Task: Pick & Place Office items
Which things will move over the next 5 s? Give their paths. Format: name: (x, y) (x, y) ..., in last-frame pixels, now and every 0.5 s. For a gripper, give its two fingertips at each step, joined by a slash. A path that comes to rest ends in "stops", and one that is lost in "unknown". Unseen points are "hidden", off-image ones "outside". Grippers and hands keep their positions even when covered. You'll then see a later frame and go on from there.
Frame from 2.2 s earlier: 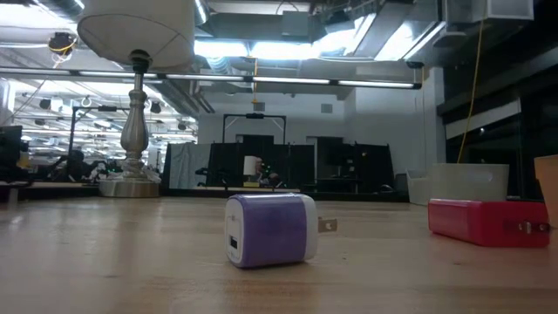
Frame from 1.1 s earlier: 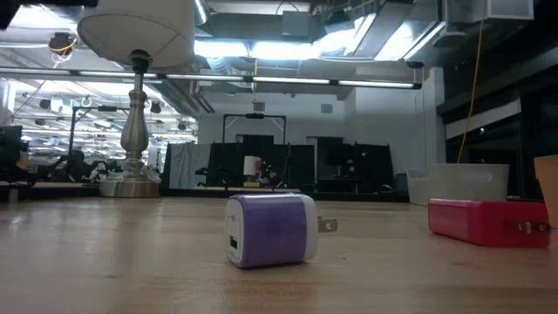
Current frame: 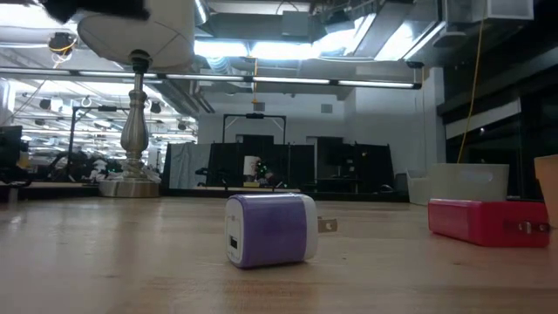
purple and white USB charger: (272, 230) (272, 230) (272, 230) (272, 230) (272, 230) (272, 230) (272, 230) (281, 219) (303, 191) (330, 119) hidden
robot's left gripper: (148, 16)/(148, 4) outside outside outside (211, 68)/(203, 52) (295, 86)/(320, 29) (299, 150)/(365, 125) (245, 220)/(298, 225) (267, 237)/(299, 248) (339, 129)/(361, 126) outside

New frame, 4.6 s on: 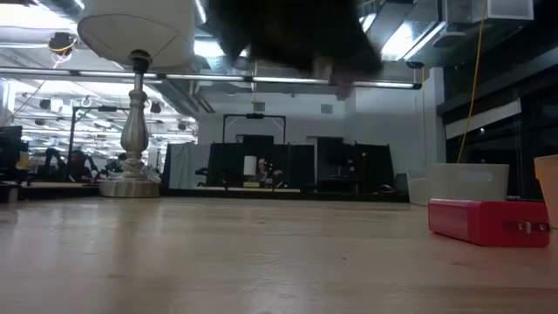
robot's left gripper: (353, 83)/(374, 76) outside outside outside outside outside outside outside outside outside outside

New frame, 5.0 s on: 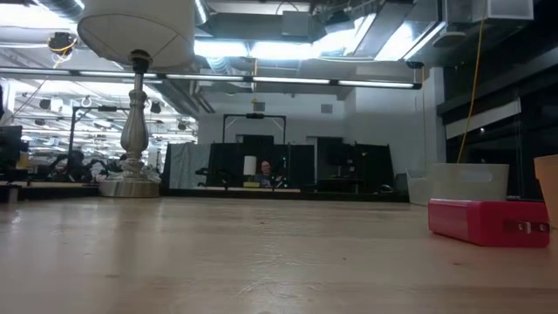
robot's left gripper: outside (312, 21)/(304, 3) (333, 152)/(306, 162) (403, 147)/(371, 161) outside outside outside outside outside outside outside
robot's right gripper: outside outside outside outside outside/(405, 16) (353, 44)/(366, 71) (363, 113)/(383, 131) (387, 128)/(415, 148) (414, 175)/(468, 192) (431, 150)/(490, 151) (453, 185)/(524, 181)

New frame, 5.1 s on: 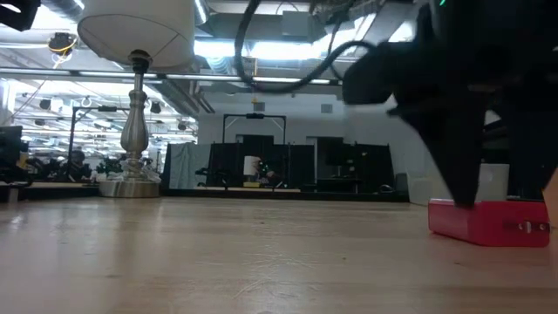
red wall charger: (488, 222) (496, 223) (497, 223) (449, 171) (389, 102) hidden hidden hidden hidden hidden hidden
robot's right gripper: (461, 202)/(531, 194) (452, 214)/(516, 203) (445, 250)/(509, 243) (431, 242)/(479, 238) (372, 77)/(409, 88) outside outside outside outside outside outside

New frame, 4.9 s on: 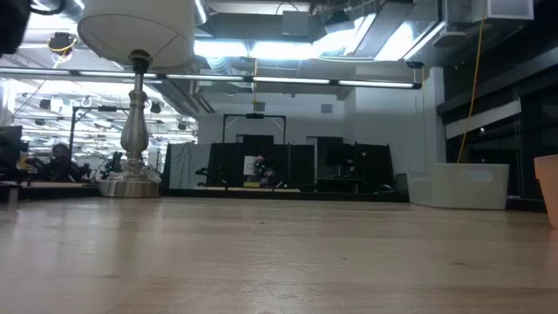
robot's left gripper: outside outside outside outside (100, 17)/outside outside outside outside outside (130, 57)/(108, 48) (153, 90)/(149, 92)

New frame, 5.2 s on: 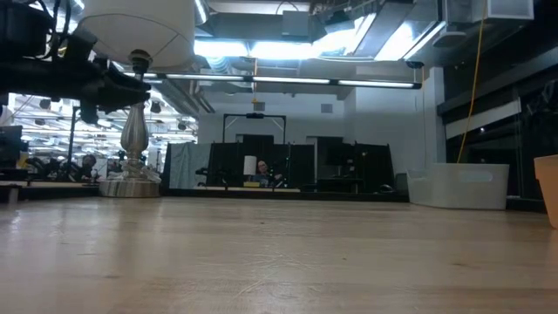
robot's left gripper: (152, 90)/(152, 98) (118, 107)/(128, 115) (120, 106)/(131, 112) (154, 82)/(158, 85) (154, 64)/(150, 64) (154, 72)/(148, 74) (153, 73)/(147, 74) (136, 60)/(116, 60) stops

